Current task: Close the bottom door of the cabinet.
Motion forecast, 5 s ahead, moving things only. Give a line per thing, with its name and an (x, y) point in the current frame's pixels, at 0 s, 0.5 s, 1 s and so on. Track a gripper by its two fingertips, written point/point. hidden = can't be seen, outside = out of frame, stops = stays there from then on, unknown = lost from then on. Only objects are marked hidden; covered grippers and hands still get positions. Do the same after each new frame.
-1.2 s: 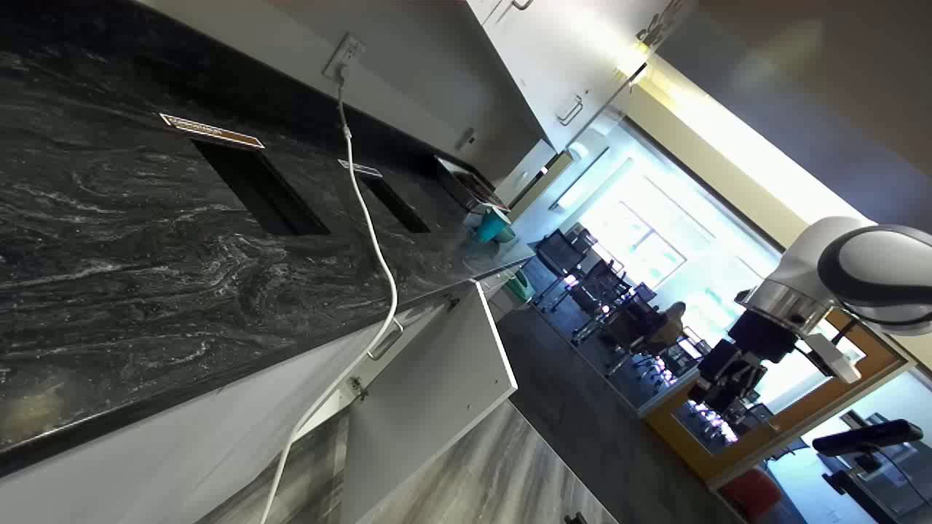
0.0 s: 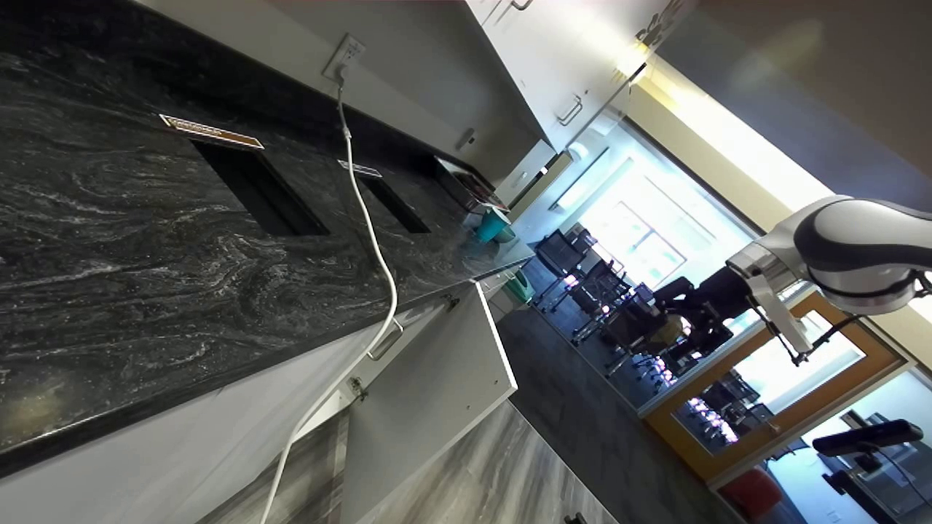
gripper: (671, 354)/(644, 325) (627, 351)/(601, 318) (605, 373)/(577, 341) (599, 372)/(572, 339) (584, 368)/(563, 335) (567, 364)/(553, 334) (547, 371)/(537, 342) (542, 374)/(532, 345) (531, 386)/(522, 359) (519, 380)/(516, 370) (511, 378)/(511, 378)

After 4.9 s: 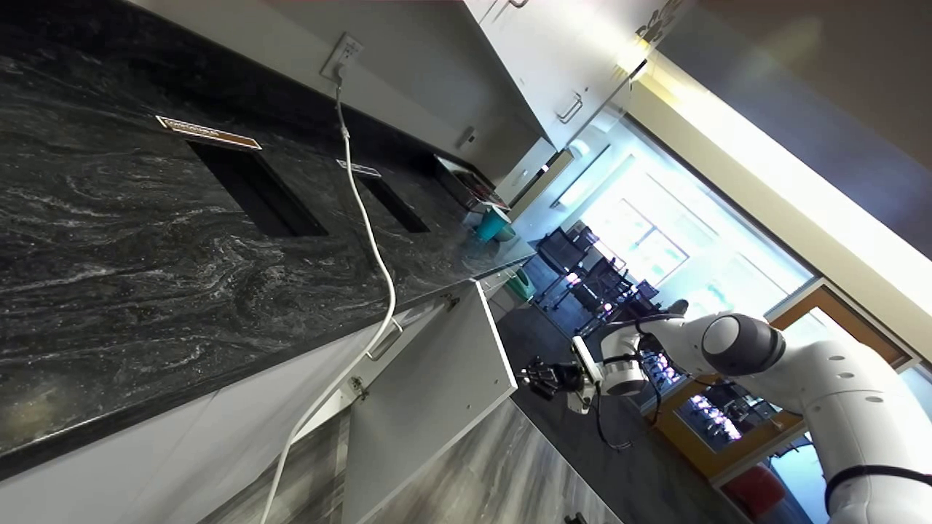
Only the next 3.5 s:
gray cabinet door: (421, 403) (421, 403) (416, 401) (403, 397) (387, 388) (375, 374) stops
gripper: (514, 377)/(514, 377) (501, 378)/(501, 378) (492, 370)/(492, 370) (478, 354)/(478, 354) (452, 337)/(452, 336) (426, 314)/(426, 314) (424, 313)/(424, 312) (453, 343)/(453, 343)

